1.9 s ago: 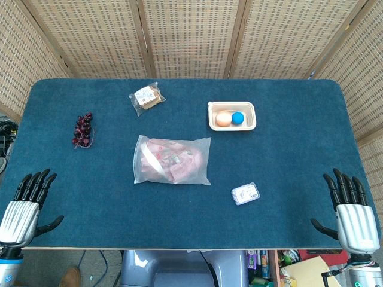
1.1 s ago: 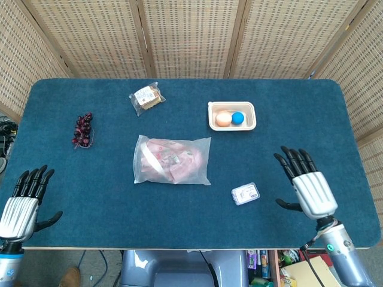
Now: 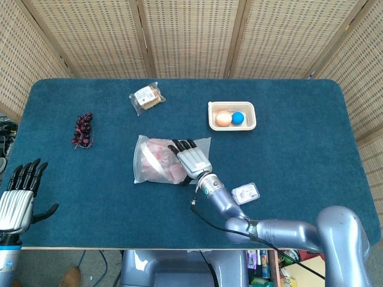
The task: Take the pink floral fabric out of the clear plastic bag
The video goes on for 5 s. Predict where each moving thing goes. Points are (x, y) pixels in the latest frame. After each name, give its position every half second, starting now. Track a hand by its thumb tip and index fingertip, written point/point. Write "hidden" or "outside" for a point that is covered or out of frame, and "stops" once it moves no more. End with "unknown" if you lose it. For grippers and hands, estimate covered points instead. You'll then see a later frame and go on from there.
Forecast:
clear plastic bag: (172, 160) (172, 161) (168, 163) (168, 170) (169, 169) (168, 167) (169, 169) (171, 170) (175, 173) (178, 175) (178, 176)
pink floral fabric: (171, 160) (171, 161) (167, 163) (166, 169) (168, 168) (166, 167) (168, 168) (171, 169) (174, 171) (177, 174) (177, 175)
left robot hand: (57, 204)/(47, 163) (57, 203)/(47, 162) (59, 203)/(48, 161) (64, 200)/(56, 159) (82, 181)/(81, 144) (110, 168)/(114, 145) (132, 171)/(137, 149) (138, 175)/(148, 146) (143, 173)/(155, 148) (146, 171)/(157, 153) (147, 169)/(152, 158)
right robot hand: (181, 184)/(168, 146) (182, 181)/(175, 145) (178, 177)/(175, 159) (178, 181)/(176, 166) (182, 180)/(180, 164) (182, 179)/(180, 164) (184, 180)/(183, 164) (183, 182)/(181, 166) stops

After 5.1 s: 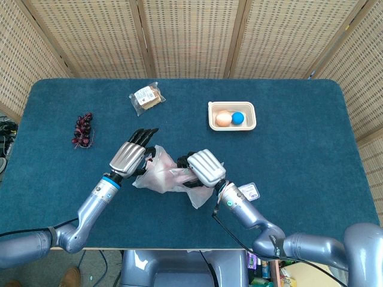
clear plastic bag: (178, 176) (176, 177) (177, 178) (178, 178) (178, 178) (177, 176) (177, 176) (177, 176) (177, 176) (183, 173) (208, 160)
pink floral fabric: (177, 175) (175, 175) (176, 175) (177, 175) (177, 175) (176, 175) (175, 175) (175, 175) (175, 175) (170, 169) (141, 142)
left robot hand: (147, 168)/(152, 158) (153, 158)/(154, 154) (156, 157)/(158, 153) (158, 157)/(160, 153) (158, 157)/(160, 154) (157, 157)/(159, 154) (157, 157)/(159, 155) (156, 157)/(158, 154) (156, 157)/(157, 154) (148, 151)/(150, 147) (109, 123)/(112, 119)
right robot hand: (183, 184)/(181, 167) (193, 189)/(180, 152) (227, 196)/(203, 164) (213, 202)/(184, 215) (194, 197)/(171, 210) (190, 193)/(168, 204) (189, 192)/(171, 203) (189, 191)/(179, 202) (189, 191)/(183, 199) (197, 188)/(190, 197) (231, 171)/(224, 179)

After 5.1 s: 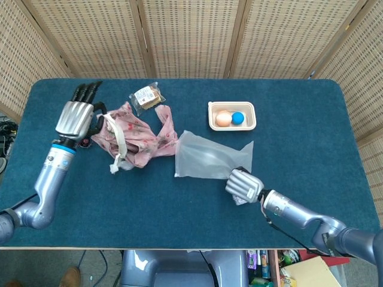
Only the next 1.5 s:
clear plastic bag: (212, 158) (236, 151) (239, 150) (239, 163)
pink floral fabric: (135, 137) (112, 135) (110, 148) (111, 149)
left robot hand: (102, 118)/(105, 113) (79, 117)/(81, 112) (74, 141)/(69, 95) (50, 169)/(34, 121)
right robot hand: (238, 168)/(231, 176) (263, 157)/(254, 166) (265, 169)/(249, 157) (290, 194)/(282, 154)

